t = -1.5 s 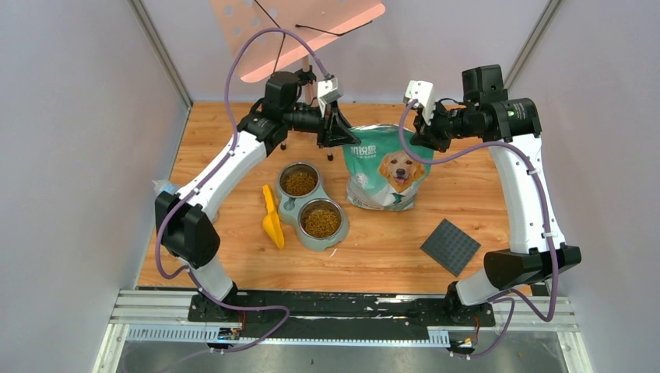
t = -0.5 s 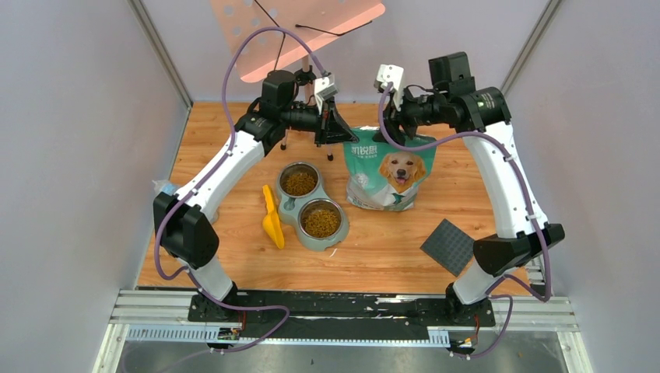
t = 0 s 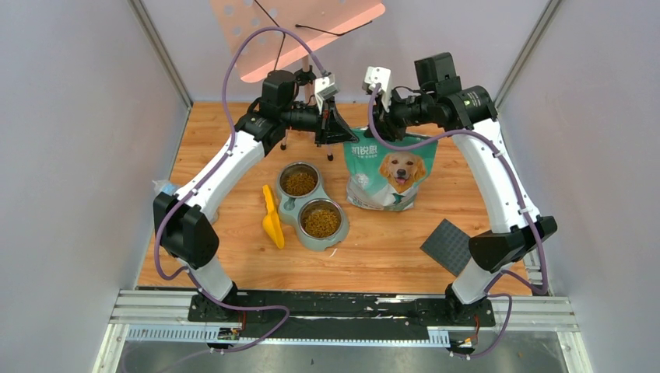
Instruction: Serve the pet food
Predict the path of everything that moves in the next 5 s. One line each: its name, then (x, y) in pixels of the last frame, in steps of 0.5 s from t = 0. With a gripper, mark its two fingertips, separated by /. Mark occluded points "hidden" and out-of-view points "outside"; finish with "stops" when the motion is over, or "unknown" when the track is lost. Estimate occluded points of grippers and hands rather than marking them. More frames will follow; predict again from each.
robot's left gripper: (358, 138)/(358, 138) (358, 138)/(358, 138) (361, 138)/(361, 138) (361, 138)/(361, 138) (368, 134)/(368, 135) (366, 140)/(366, 140) (366, 142)/(366, 142) (375, 144)/(375, 144) (375, 144)/(375, 144) (385, 143)/(385, 143) (384, 142)/(384, 142)
robot's right gripper: (365, 135)/(366, 131) (363, 135)/(363, 134) (363, 137)/(363, 136) (366, 140)/(366, 139) (367, 140)/(367, 139) (367, 142)/(368, 140) (378, 144)/(379, 143) (380, 146)/(381, 142) (391, 147)/(391, 146) (393, 150)/(396, 140) (399, 142)/(399, 141)

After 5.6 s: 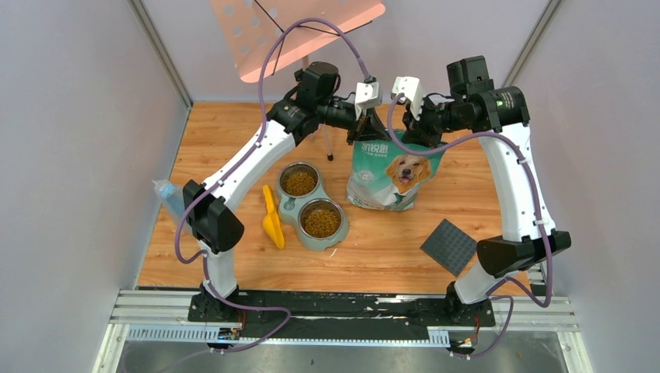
robot's left gripper: (393, 140)/(393, 140) (390, 142)/(390, 142) (386, 140)/(386, 140) (379, 133)/(379, 147) (379, 131)/(379, 142) (379, 136)/(379, 136) (376, 138)/(376, 140) (373, 140)/(373, 142) (374, 143)/(374, 143) (373, 143)/(373, 143) (370, 137)/(370, 142)
robot's right gripper: (402, 140)/(403, 139) (415, 142)/(415, 141) (424, 145)/(425, 144) (427, 151)/(431, 140) (399, 142)/(403, 130) (386, 137)/(387, 133) (386, 139)/(386, 136) (381, 140)/(381, 138) (395, 142)/(395, 141) (422, 142)/(424, 139) (444, 138)/(452, 126)

